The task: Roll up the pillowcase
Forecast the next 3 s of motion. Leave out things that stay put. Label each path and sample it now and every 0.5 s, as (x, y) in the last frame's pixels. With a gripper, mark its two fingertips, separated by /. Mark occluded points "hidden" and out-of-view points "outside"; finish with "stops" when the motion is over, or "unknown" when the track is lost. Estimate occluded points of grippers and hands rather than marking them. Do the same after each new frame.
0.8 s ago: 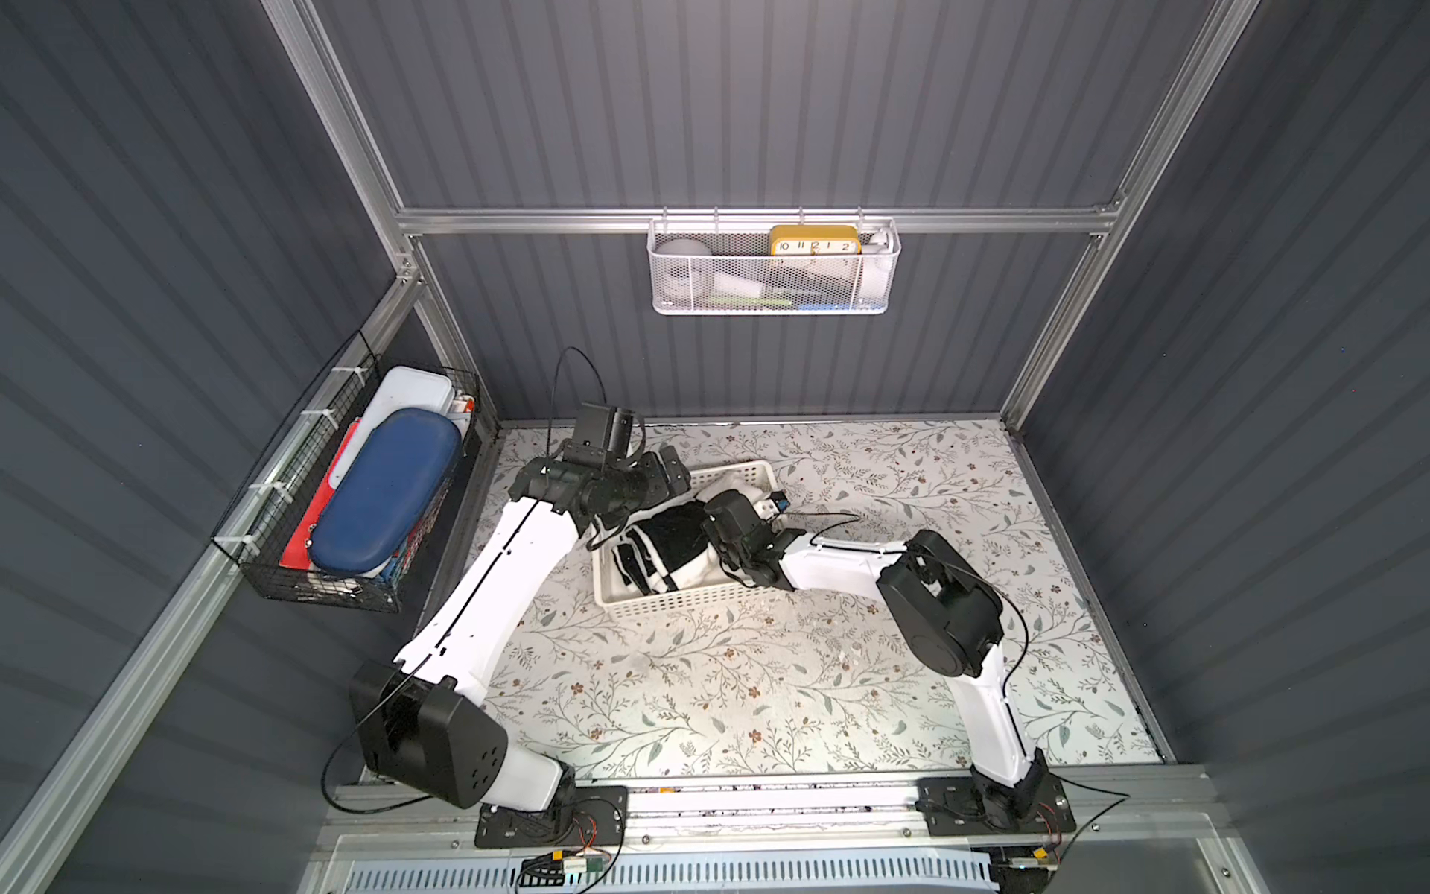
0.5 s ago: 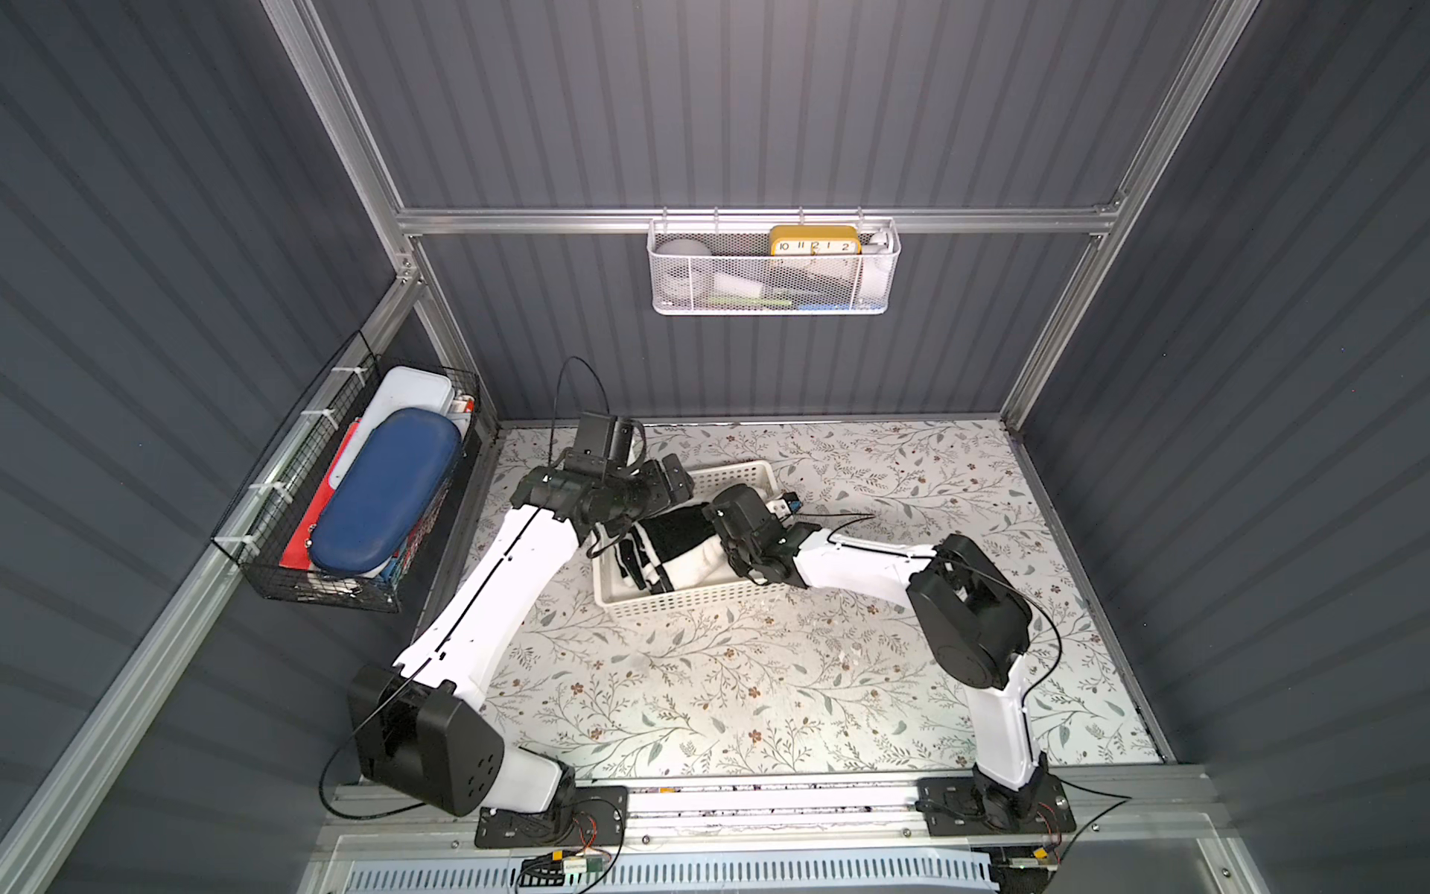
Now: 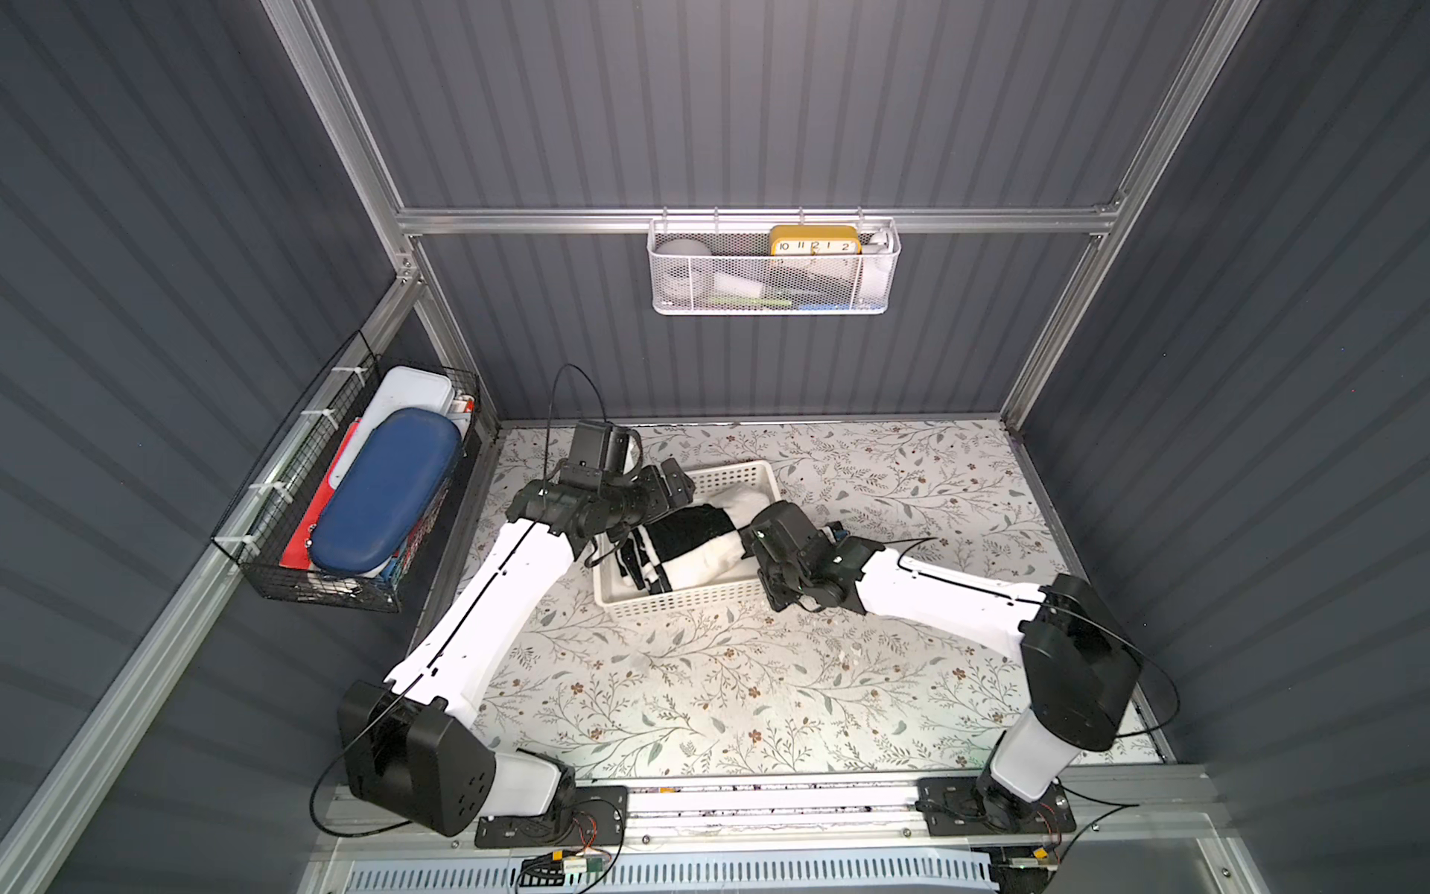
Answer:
robot's left gripper: (641, 512)/(689, 488) (642, 494)/(692, 476) (609, 499)/(664, 492) (568, 541)/(622, 540) (558, 526)/(612, 526) stops
robot's right gripper: (746, 536)/(768, 579) (874, 489)/(921, 518) (953, 540)/(1020, 548) (928, 549)/(982, 557) (926, 530)/(977, 537) stops

